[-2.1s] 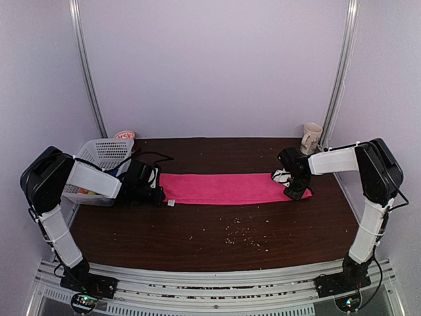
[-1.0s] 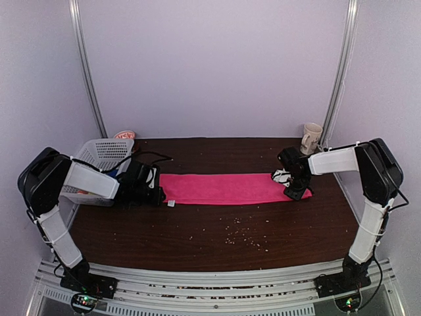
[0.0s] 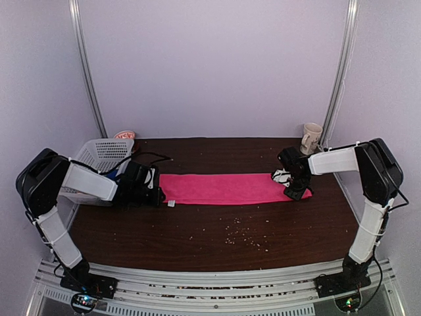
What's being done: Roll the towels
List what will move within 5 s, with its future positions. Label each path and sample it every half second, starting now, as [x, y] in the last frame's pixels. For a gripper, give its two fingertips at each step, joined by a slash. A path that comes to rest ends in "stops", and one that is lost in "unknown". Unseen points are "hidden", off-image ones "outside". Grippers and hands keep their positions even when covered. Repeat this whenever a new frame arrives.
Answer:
robot's right gripper: [293, 197]/[298, 188] [293, 197]/[298, 188] [293, 197]/[298, 189] [293, 196]/[298, 188] [293, 196]/[298, 188] [285, 196]/[289, 188] [228, 182]/[230, 172] [216, 203]/[217, 194] [217, 203]/[218, 196] [216, 205]/[217, 198] [218, 199]/[219, 193]

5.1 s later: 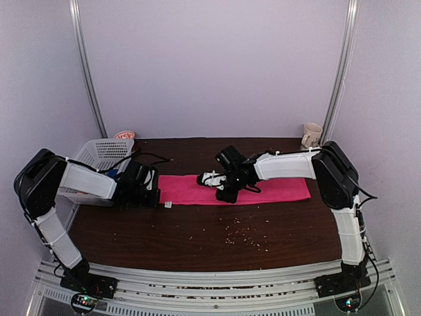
robot's right gripper: [218, 199]/[220, 192] [219, 201]/[220, 196] [219, 200]/[219, 197] [218, 201]/[219, 198] [218, 200]/[218, 199] [218, 200]/[218, 200] [218, 201]/[218, 200] [212, 201]/[213, 197] [202, 200]/[204, 196] stops

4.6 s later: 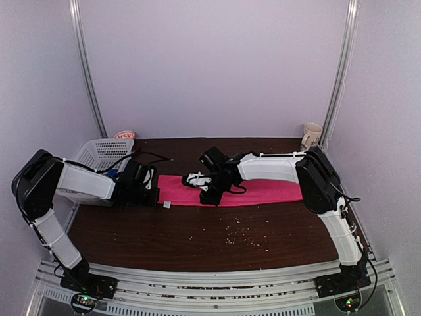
robot's left gripper: [157, 198]/[157, 198] [157, 198]/[157, 198] [157, 198]/[157, 198] [156, 196]/[157, 196] [156, 195]/[156, 195] [155, 197]/[155, 197] [150, 202]/[156, 202] [142, 179]/[164, 181] [147, 181]/[163, 184] [149, 183]/[163, 186] [146, 183]/[160, 186]
robot's right gripper: [202, 203]/[203, 200] [203, 202]/[203, 199] [203, 200]/[203, 200] [204, 203]/[204, 203] [203, 203]/[203, 203] [203, 203]/[203, 202] [201, 209]/[202, 207] [211, 194]/[213, 186] [250, 171]/[254, 167] [253, 183]/[257, 180] [256, 180]/[261, 177]

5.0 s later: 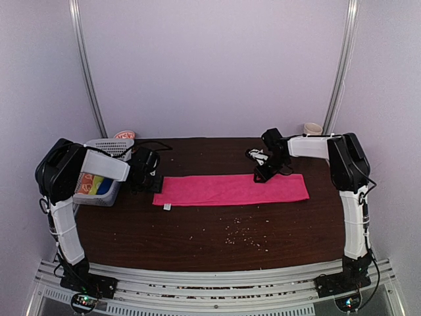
robot's left gripper: [146, 183]/[160, 186] [144, 166]/[163, 170] [151, 168]/[166, 173] [147, 173]/[161, 178] [144, 172]/[160, 177] [139, 160]/[161, 166] [163, 189]/[173, 193] [166, 194]/[175, 198] [155, 195]/[173, 201] [154, 175]/[176, 181] [152, 187]/[175, 194]
robot's right gripper: [256, 180]/[261, 177] [256, 171]/[260, 167] [259, 191]/[262, 188] [264, 199]/[267, 195] [271, 200]/[274, 195] [282, 170]/[299, 155] [297, 173]/[316, 162] [297, 183]/[316, 172] [299, 181]/[318, 170] [299, 176]/[316, 171] [298, 194]/[310, 195]

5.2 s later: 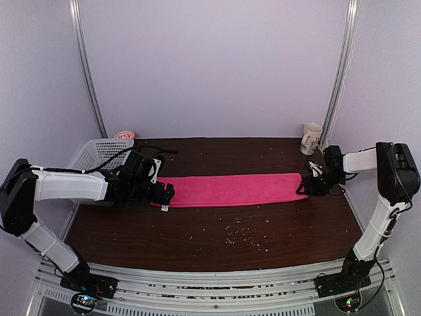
pink towel: [229, 190] [229, 190] [235, 191] [242, 192] [235, 191] [220, 190] [214, 191] stops
robot's left gripper: [151, 186]/[174, 193] [149, 185]/[172, 192] [147, 184]/[170, 191] [143, 183]/[167, 190] [143, 187]/[167, 193] [140, 186]/[164, 192] [137, 189]/[161, 194] [137, 189]/[161, 195] [137, 190]/[161, 196] [155, 175]/[176, 187] [182, 180]/[195, 200]
robot's right gripper: [297, 192]/[306, 193] [298, 191]/[302, 192] [301, 191]/[302, 191] [318, 179]/[318, 179] [267, 160]/[267, 160] [206, 170]/[206, 170] [188, 176]/[188, 176] [184, 178]/[184, 178] [174, 186]/[180, 184] [201, 158]/[208, 153] [247, 168]/[254, 164]

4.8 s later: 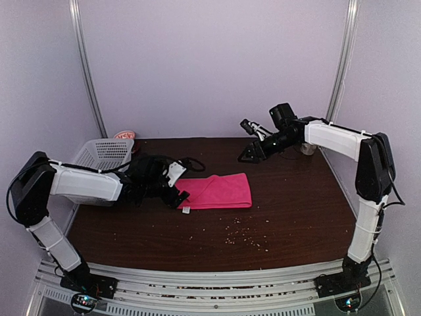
robot's left gripper: [172, 176]/[189, 195] [191, 183]/[200, 199] [188, 191]/[193, 202] [189, 198]/[189, 199] [179, 186]/[181, 189] [170, 173]/[173, 177] [161, 167]/[172, 177] [162, 165]/[172, 170] [167, 180]/[180, 181] [172, 185]/[183, 184] [175, 185]/[186, 183]
robot's right gripper: [238, 160]/[246, 156] [247, 171]/[253, 167] [246, 174]/[253, 169] [246, 174]/[253, 170] [245, 180]/[251, 177] [239, 191]/[245, 186] [238, 195]/[244, 190] [233, 174]/[239, 170] [236, 184]/[242, 180] [240, 186]/[246, 183] [240, 186]/[246, 183]

